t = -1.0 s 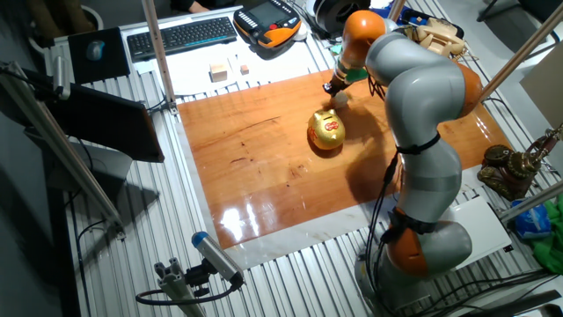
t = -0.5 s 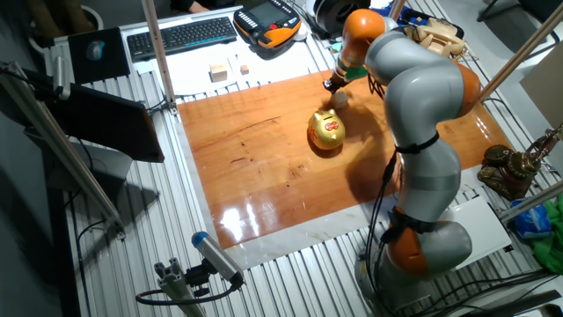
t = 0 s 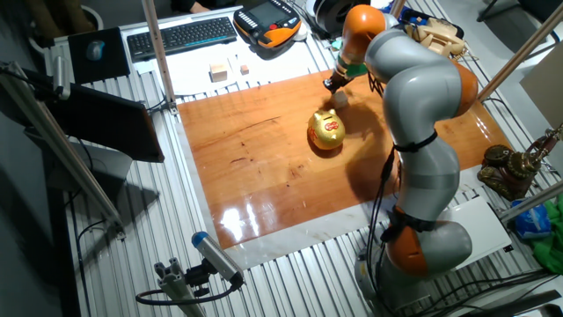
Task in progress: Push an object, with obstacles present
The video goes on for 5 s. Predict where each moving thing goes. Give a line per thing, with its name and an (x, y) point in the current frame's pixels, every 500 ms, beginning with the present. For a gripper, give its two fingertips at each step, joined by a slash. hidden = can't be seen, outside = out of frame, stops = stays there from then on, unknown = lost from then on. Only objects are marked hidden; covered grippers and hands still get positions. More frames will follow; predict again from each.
small wooden block: (340, 100) (340, 100) (340, 100) (340, 100) (340, 100) (340, 100) (340, 101) (342, 104) (344, 107) (346, 111) (347, 114)
gripper: (330, 92)/(330, 92) (330, 92)/(330, 92) (331, 90)/(331, 90) (332, 84)/(332, 84) (332, 86)/(332, 86) (333, 88)/(333, 88) (334, 93)/(334, 93) (336, 96)/(336, 96) (338, 99)/(338, 99) (340, 103)/(340, 103) (341, 106)/(341, 106)

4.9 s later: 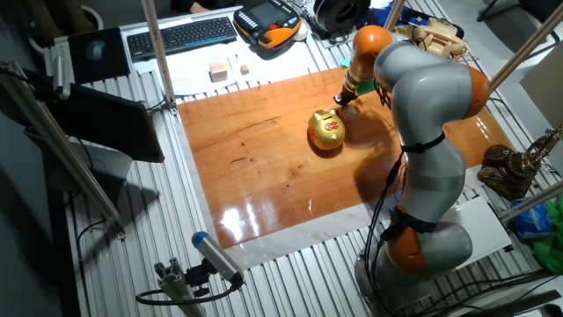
small wooden block: (347, 114) (347, 114) (347, 114) (347, 114) (349, 116) (352, 119) (353, 121) (355, 125) stops
gripper: (341, 106)/(341, 106) (341, 106)/(341, 106) (342, 106)/(342, 106) (342, 106)/(342, 106) (342, 106)/(342, 106) (346, 111)/(346, 111) (347, 113)/(347, 113) (349, 115)/(349, 115) (348, 115)/(348, 115) (348, 113)/(348, 113) (346, 106)/(346, 106)

